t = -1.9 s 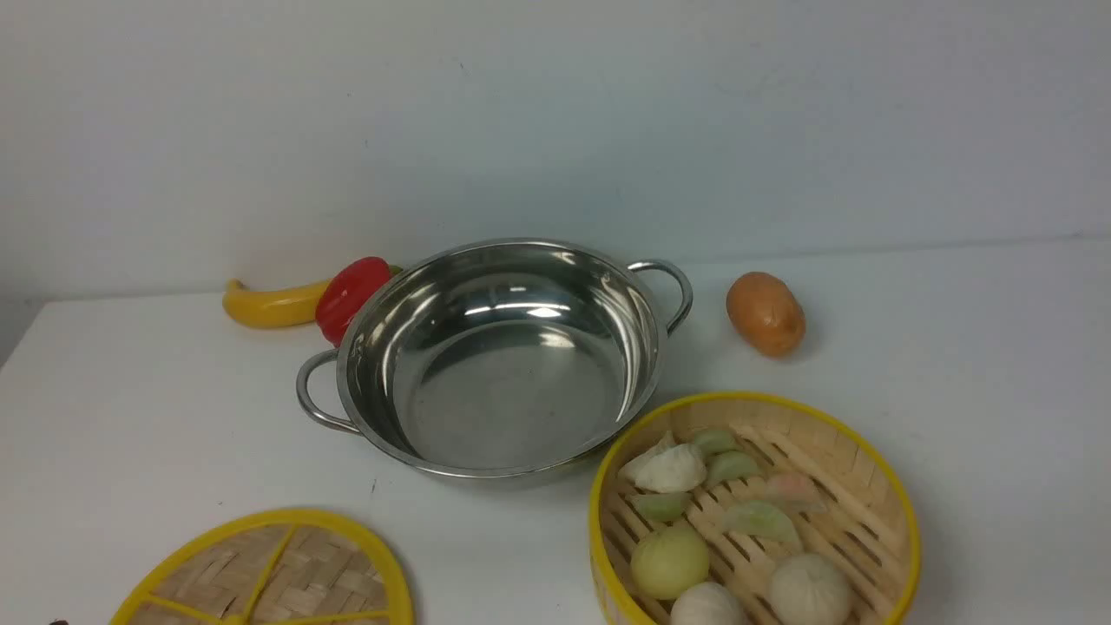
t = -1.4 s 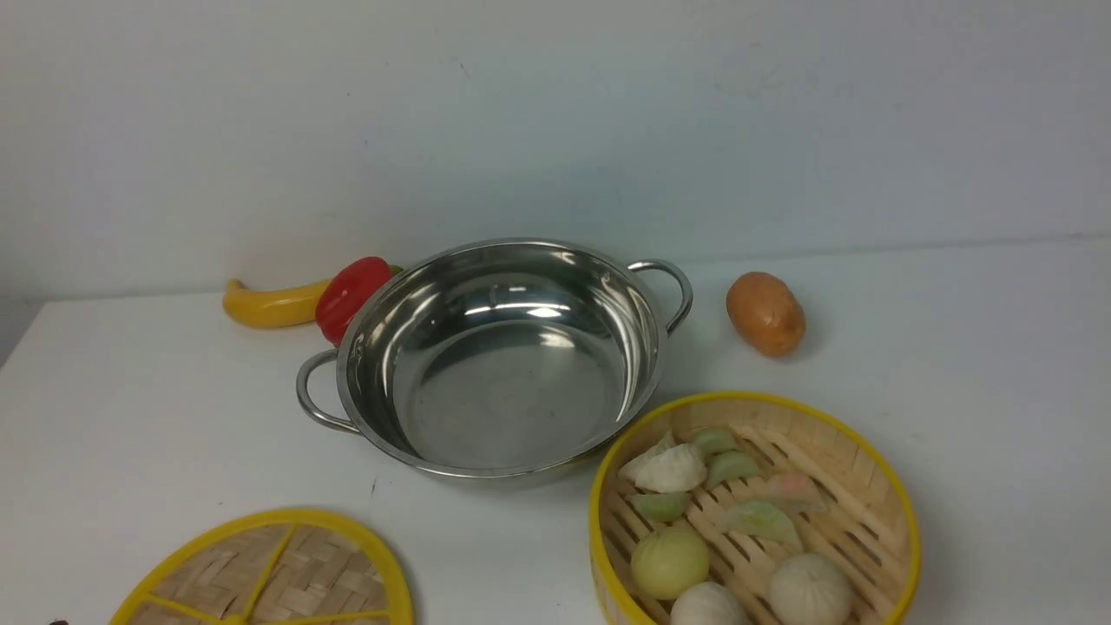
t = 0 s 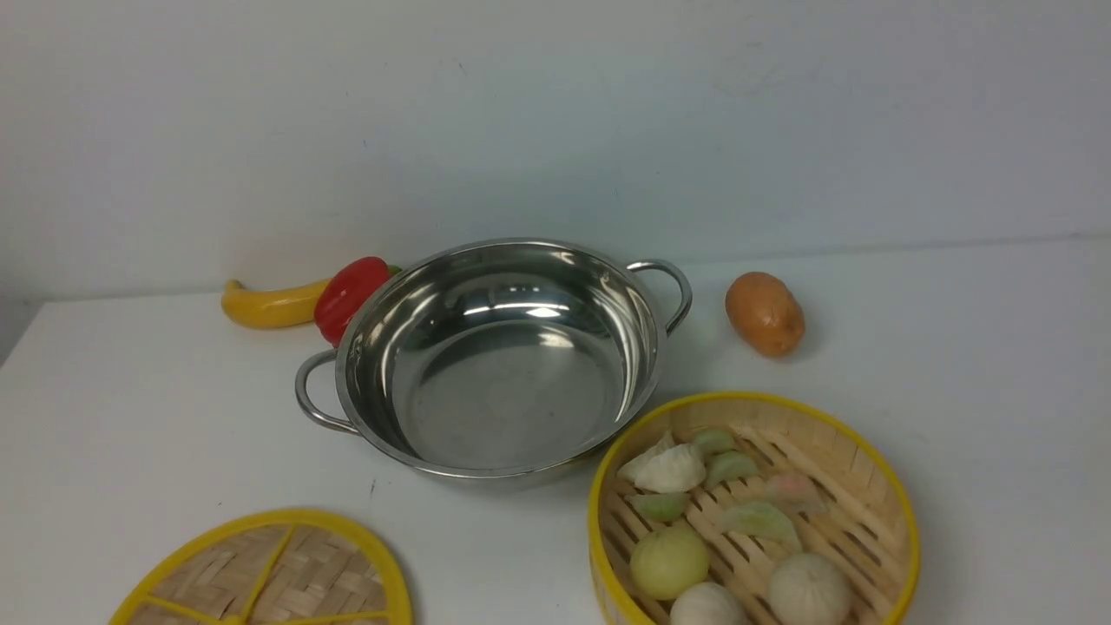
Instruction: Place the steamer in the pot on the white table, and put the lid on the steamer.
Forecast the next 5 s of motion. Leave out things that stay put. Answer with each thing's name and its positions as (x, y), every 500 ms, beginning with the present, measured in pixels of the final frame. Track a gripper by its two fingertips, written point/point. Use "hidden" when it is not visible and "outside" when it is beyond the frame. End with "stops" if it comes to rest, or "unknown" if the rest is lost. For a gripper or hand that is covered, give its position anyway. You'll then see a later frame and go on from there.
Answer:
bamboo steamer with dumplings: (755, 538) (755, 538) (755, 538) (765, 550) (768, 509) (634, 278) (561, 316) (501, 349) stops
robot's left gripper: outside outside outside outside outside outside outside outside outside (146, 622)/(190, 617) (211, 615)/(249, 611)
robot's right gripper: outside (1026, 398)/(1073, 394) (912, 497)/(948, 487) (876, 500)/(910, 491) (928, 517)/(936, 514) (757, 232)/(764, 230) (575, 249)/(581, 247) (603, 295)/(609, 293) (599, 297)/(610, 292) (591, 289)/(626, 277) outside

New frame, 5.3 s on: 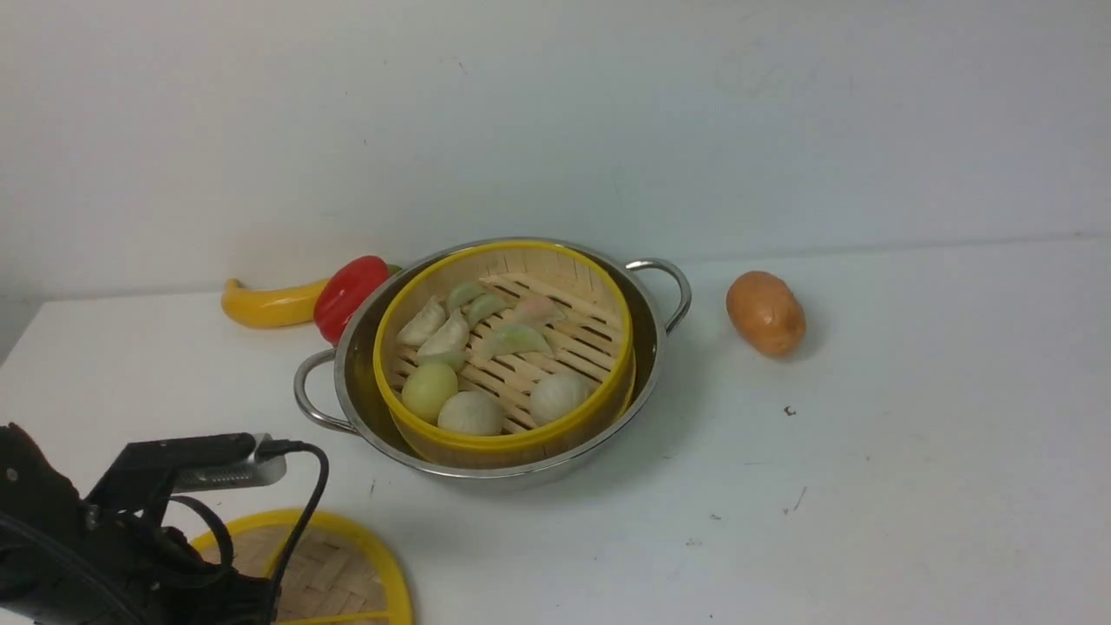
yellow-rimmed woven lid: (257, 623) (151, 483) (458, 290) (492, 322) (499, 335) stops
robot's left gripper: outside (144, 465)/(166, 466) (459, 250)/(476, 255) (502, 292)/(517, 297) (508, 303)/(523, 309) (490, 283)/(531, 299) (412, 64)/(451, 77) (229, 374)/(229, 374) (109, 472)/(113, 474) outside outside

